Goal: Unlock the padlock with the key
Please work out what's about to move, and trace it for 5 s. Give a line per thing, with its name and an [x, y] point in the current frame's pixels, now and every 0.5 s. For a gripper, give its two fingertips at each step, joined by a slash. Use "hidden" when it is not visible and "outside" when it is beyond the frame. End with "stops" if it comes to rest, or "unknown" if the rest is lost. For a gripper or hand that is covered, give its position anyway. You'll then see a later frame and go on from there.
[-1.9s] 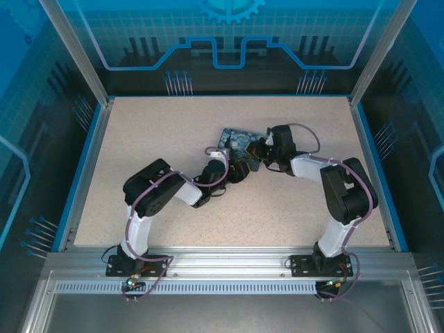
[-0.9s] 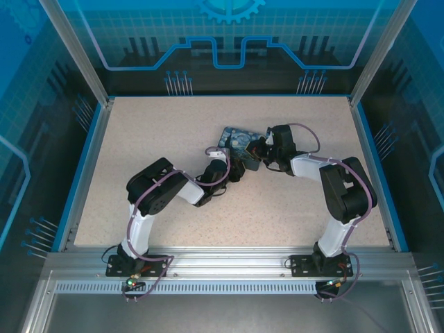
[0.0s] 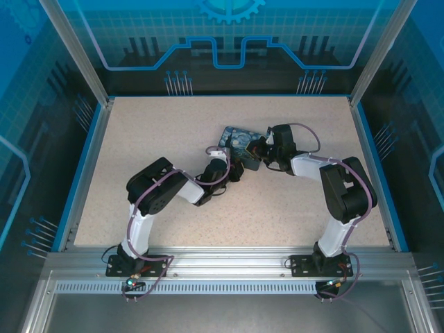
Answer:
blue Starry Night tin box: [241, 148] [242, 150] [245, 146] [246, 143] [248, 141] [241, 145] [232, 150] stops
small blue padlock: hidden [241, 164] [245, 153] [247, 148] [250, 146] [243, 150] [234, 156] stops
small silver key: hidden [255, 135] [260, 145] [266, 165] [264, 162] [255, 162] [245, 164] [243, 166] [241, 168] [240, 165] [239, 164]
robot's left gripper: [239, 166]/[241, 166] [241, 167]/[242, 166] [244, 155]/[245, 154] [245, 150]/[246, 149] [249, 145]/[249, 143] [246, 150]/[247, 148] [230, 154]/[231, 153] [228, 161]/[229, 160] [230, 157]/[231, 155] stops
robot's right gripper: [247, 148]/[247, 148] [254, 139]/[255, 139] [264, 141]/[264, 141] [269, 166]/[269, 166] [267, 162]/[267, 163] [260, 156]/[260, 157] [248, 162]/[248, 162] [245, 166]/[246, 166] [243, 169]/[243, 169] [243, 167]/[243, 167] [241, 162]/[241, 162]

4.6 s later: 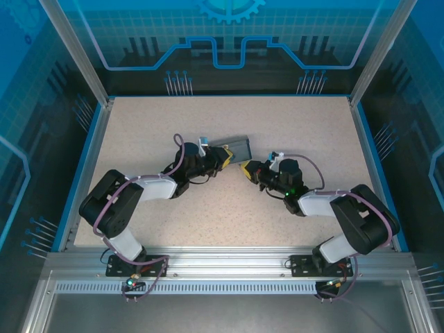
blue Starry Night tin box: [230, 151] [230, 151] [230, 151] [230, 151] [229, 150] [229, 150] [227, 148] [226, 147] [224, 146] stops
small silver key: [239, 164] [239, 164] [239, 163] [239, 163] [238, 162] [236, 161] [234, 160] [233, 158] [231, 157] stops
robot's right gripper: [242, 165]/[242, 165] [241, 161]/[241, 161] [241, 160]/[241, 160] [242, 163]/[242, 163] [240, 162]/[240, 162] [239, 162]/[239, 162] [237, 161]/[237, 161] [234, 158]/[234, 158] [234, 158]/[234, 158] [233, 157]/[233, 157] [231, 155]/[231, 155]

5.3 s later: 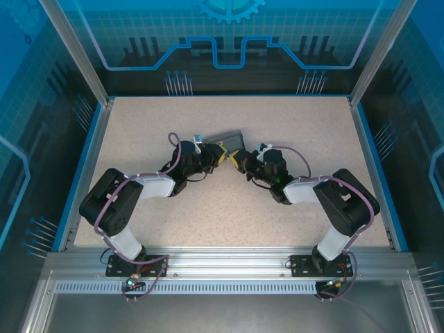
blue Starry Night tin box: [223, 146] [222, 144] [219, 144] [218, 148] [218, 152] stops
small blue padlock: [227, 155] [225, 154] [223, 154] [225, 159] [224, 166] stops
small silver key: [230, 155] [228, 154] [225, 155] [228, 162] [228, 169] [228, 171] [227, 171] [227, 171] [227, 171] hidden hidden
robot's left gripper: [225, 153]/[226, 151] [224, 152]/[225, 150] [222, 152]/[222, 150] [222, 158]/[222, 156] [222, 164]/[223, 163] stops
robot's right gripper: [232, 155]/[232, 155] [229, 153]/[230, 153] [228, 153]/[228, 153] [227, 147]/[229, 157] [237, 146]/[245, 157] [236, 161]/[248, 157] [231, 178]/[237, 173] [228, 178]/[233, 173] [226, 178]/[230, 174] [224, 175]/[227, 172] [225, 174]/[227, 172]

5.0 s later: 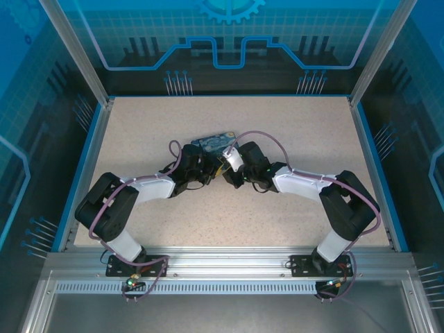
robot's right gripper: [225, 174]/[227, 172] [226, 173]/[226, 173] [225, 170]/[226, 170] [226, 170]/[232, 166] [231, 174]/[238, 166] [227, 179]/[234, 170] [223, 174]/[230, 166] [224, 173]/[228, 167] [226, 172]/[227, 171] [227, 169]/[227, 169] [225, 169]/[231, 165]

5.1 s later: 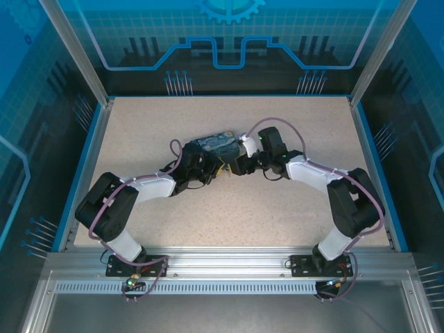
small silver key: [228, 171] [228, 173] [226, 178] hidden hidden hidden hidden hidden hidden hidden [228, 182]
robot's left gripper: [222, 166]/[223, 165] [221, 168]/[222, 166] [216, 179]/[224, 166] [208, 169]/[219, 156] [203, 148]/[215, 135] [191, 144]/[202, 129] [187, 143]/[197, 128] [187, 144]/[197, 129] [187, 145]/[198, 130] [185, 154]/[198, 140] [186, 155]/[200, 142]
robot's right gripper: [229, 166]/[235, 162] [233, 164]/[242, 160] [231, 167]/[240, 164] [230, 167]/[240, 164] [224, 181]/[235, 176] [218, 181]/[229, 173] [220, 179]/[231, 171] [224, 177]/[228, 174] stops

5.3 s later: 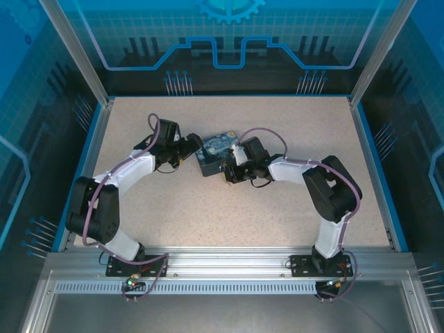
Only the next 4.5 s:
small silver key: [228, 183] [227, 182] [227, 182] [227, 182] [225, 181] [220, 178] stops
robot's left gripper: [185, 158]/[200, 145] [184, 163]/[200, 152] [186, 161]/[202, 150] [186, 162]/[202, 151] [186, 162]/[203, 151] [187, 163]/[203, 152] [187, 163]/[204, 152] stops
robot's right gripper: [225, 176]/[226, 176] [225, 177]/[226, 177] [225, 175]/[226, 175] [226, 175]/[228, 176] [225, 175]/[228, 175] [225, 175]/[230, 176] [230, 178]/[237, 180] [226, 172]/[233, 174] [221, 169]/[227, 170] [222, 172]/[227, 172]

